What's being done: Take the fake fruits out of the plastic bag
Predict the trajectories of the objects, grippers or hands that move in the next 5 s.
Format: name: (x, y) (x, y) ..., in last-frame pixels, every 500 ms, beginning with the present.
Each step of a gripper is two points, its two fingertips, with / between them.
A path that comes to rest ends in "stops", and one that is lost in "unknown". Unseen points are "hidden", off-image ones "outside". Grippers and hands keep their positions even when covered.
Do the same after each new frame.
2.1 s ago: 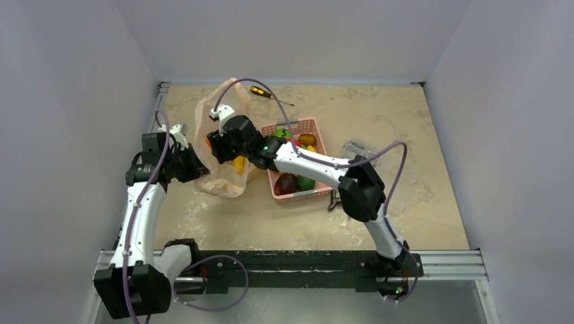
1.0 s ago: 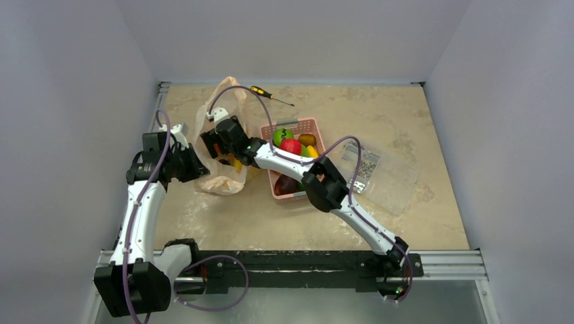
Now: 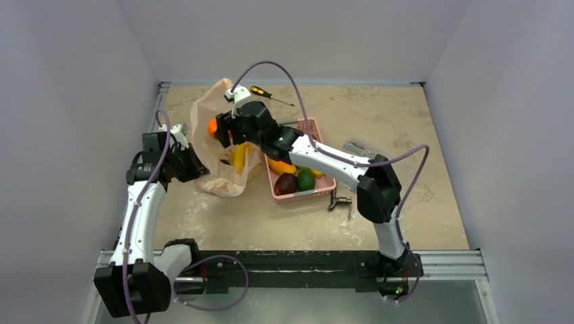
fake orange: (217, 128) (260, 135) (285, 138) hidden hidden (298, 177) (299, 178) stops
robot's right gripper: (216, 133)/(231, 126) (251, 141)/(266, 133) (298, 157)/(315, 152) (305, 164)/(322, 159) (302, 167)/(319, 161) (271, 160)/(288, 151) (260, 160)/(277, 150) (220, 149)/(227, 144) (222, 160)/(229, 158) (234, 156)/(247, 152) (232, 164)/(251, 157)

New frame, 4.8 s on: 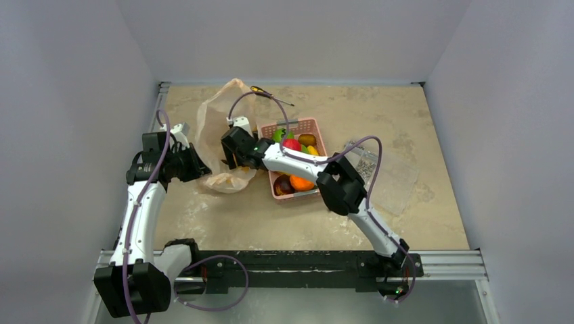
translucent plastic bag: (227, 139) (227, 137) (221, 134) (218, 130) stops
yellow banana bunch: (244, 156) (243, 149) (226, 134) (213, 123) (209, 122) (206, 121) (204, 118) (218, 130) (267, 135) (308, 127) (311, 142)
robot's left gripper: (211, 171)/(211, 171) (211, 171)/(211, 171) (211, 172)/(211, 172) (211, 172)/(211, 172) (210, 171)/(210, 171) (209, 171)/(209, 171) (205, 171)/(205, 171) stops
robot's right gripper: (233, 161)/(252, 155) (233, 163)/(248, 158) (222, 155)/(237, 149) (200, 132)/(215, 125) (198, 136)/(212, 132) (189, 118)/(202, 113) (187, 116)/(201, 113) (200, 142)/(212, 137) (261, 132)/(278, 125) (301, 140)/(317, 135) (296, 145)/(317, 139)

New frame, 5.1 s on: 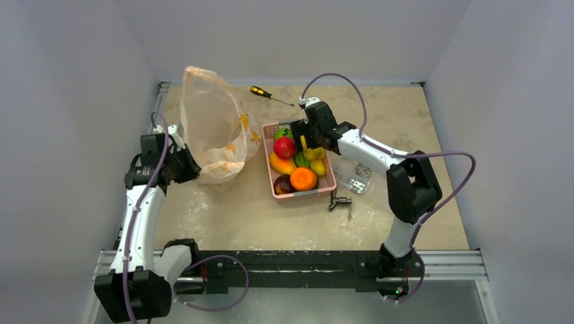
translucent plastic bag: (217, 127) (219, 126) (221, 125) (220, 130) (219, 131) (219, 133) (219, 134) (219, 133) (218, 138) (218, 146) (218, 147)
dark purple mangosteen with green top: hidden hidden hidden hidden hidden hidden (216, 157) (213, 151) (213, 147) (213, 142) hidden
robot's left gripper: (203, 172)/(203, 172) (204, 171)/(204, 171) (207, 163)/(207, 163) (209, 176)/(209, 176) (209, 175)/(209, 175) (209, 175)/(209, 175) (209, 175)/(209, 175) (209, 175)/(209, 175) (209, 175)/(209, 175) (212, 188)/(212, 188) (209, 200)/(209, 200)
robot's right gripper: (297, 145)/(318, 139) (268, 134)/(289, 124) (239, 141)/(256, 129) (211, 146)/(220, 138) (214, 155)/(228, 143) (217, 163)/(232, 149) (222, 170)/(231, 162) (218, 154)/(218, 154) (204, 132)/(204, 132) (212, 157)/(215, 154) (206, 172)/(215, 165)

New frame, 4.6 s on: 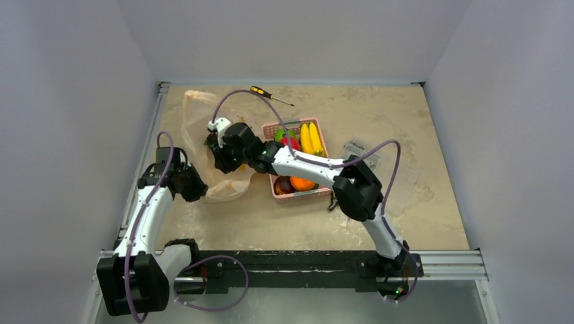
robot's left gripper: (211, 193)/(211, 193) (208, 200)/(208, 200) (207, 200)/(207, 200) (206, 197)/(206, 197) (206, 188)/(206, 188) (207, 191)/(207, 191) (210, 195)/(210, 195) (210, 197)/(210, 197) (210, 197)/(210, 197) (208, 194)/(208, 194) (201, 175)/(201, 175)
robot's right gripper: (214, 167)/(217, 164) (201, 166)/(212, 158) (201, 156)/(217, 145) (208, 151)/(218, 144) (210, 140)/(210, 140) (197, 144)/(209, 135) (199, 143)/(216, 131) (200, 145)/(215, 135) (202, 146)/(213, 139) (198, 135)/(210, 128) (196, 149)/(207, 141)

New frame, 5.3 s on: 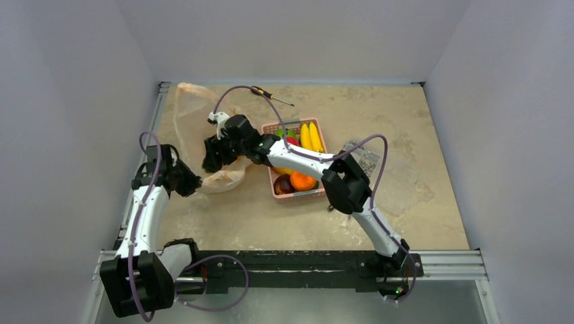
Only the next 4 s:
translucent plastic bag: (213, 138) (212, 134) (212, 125) (213, 119) stops
fake orange: (303, 179) (303, 179) (303, 179) (303, 179) (303, 179) (294, 170) stops
dark purple mangosteen with green top: (211, 164) hidden hidden hidden hidden hidden (322, 180) stops
robot's left gripper: (204, 185)/(204, 185) (204, 182)/(204, 182) (186, 154)/(188, 151) (173, 149)/(185, 136) (232, 155)/(247, 152) (262, 179)/(276, 181) (246, 181)/(262, 184) (205, 166)/(225, 167) (180, 154)/(202, 153)
robot's right gripper: (204, 164)/(214, 158) (199, 145)/(209, 137) (249, 121)/(261, 113) (282, 148)/(296, 141) (313, 162)/(327, 157) (306, 176)/(320, 171) (304, 173)/(327, 166) (332, 147)/(361, 142) (394, 134)/(424, 137)

